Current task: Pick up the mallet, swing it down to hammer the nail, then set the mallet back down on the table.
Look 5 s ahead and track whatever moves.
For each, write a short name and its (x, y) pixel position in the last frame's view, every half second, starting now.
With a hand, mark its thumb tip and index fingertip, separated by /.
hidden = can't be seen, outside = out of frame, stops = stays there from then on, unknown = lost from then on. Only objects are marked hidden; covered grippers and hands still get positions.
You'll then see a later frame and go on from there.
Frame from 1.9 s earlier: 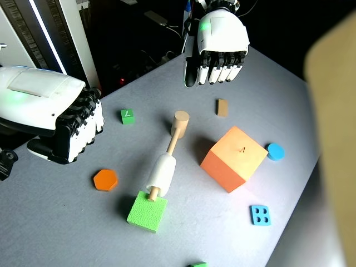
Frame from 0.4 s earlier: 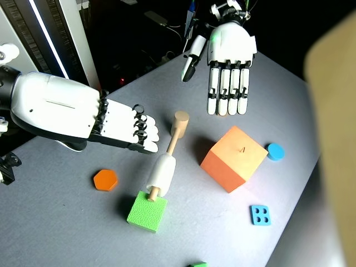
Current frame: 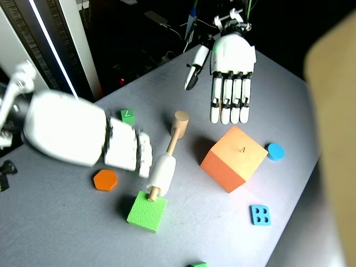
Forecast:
wooden mallet with white grip: (166, 158) (166, 158) (166, 158) (166, 158) (166, 158) (166, 158) (166, 158) (164, 157) (159, 156) (140, 156) (146, 155)
left robot hand: (89, 153)/(145, 139) (116, 155)/(189, 149) (123, 157)/(188, 154) (130, 160)/(192, 159) (136, 163)/(196, 164) (142, 167)/(198, 170) (146, 170)/(192, 175) (150, 166)/(177, 168) (149, 162)/(162, 163) (131, 158)/(143, 162) (136, 155)/(150, 160)
right robot hand: (187, 89)/(214, 122) (193, 97)/(223, 129) (194, 103)/(224, 135) (195, 104)/(226, 136) (197, 106)/(228, 137) stops

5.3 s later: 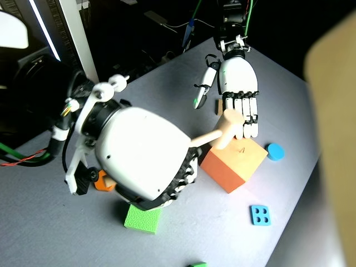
wooden mallet with white grip: (172, 154) (207, 158) (225, 161) (204, 175) (163, 161) (149, 142) (156, 134) (158, 130) (157, 129) (156, 133) (157, 142)
left robot hand: (160, 155)/(176, 160) (194, 157)/(211, 164) (213, 160)/(229, 168) (193, 173)/(207, 180) (156, 158)/(169, 164) (146, 140)/(158, 145) (154, 134)/(165, 137) (155, 131)/(167, 135) (153, 130)/(166, 134) (151, 132)/(169, 133) (146, 135)/(179, 132)

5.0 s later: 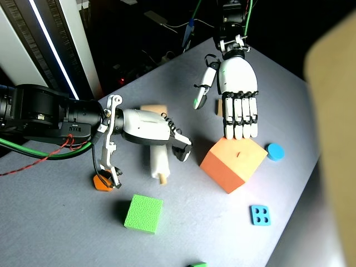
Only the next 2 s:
left robot hand: (146, 135)/(179, 132) (128, 139)/(175, 137) (107, 136)/(165, 137) (90, 129)/(153, 135) (86, 132)/(152, 140)
right robot hand: (196, 108)/(229, 139) (198, 105)/(232, 136) (202, 98)/(239, 129) (206, 88)/(244, 120) (205, 86)/(241, 119)

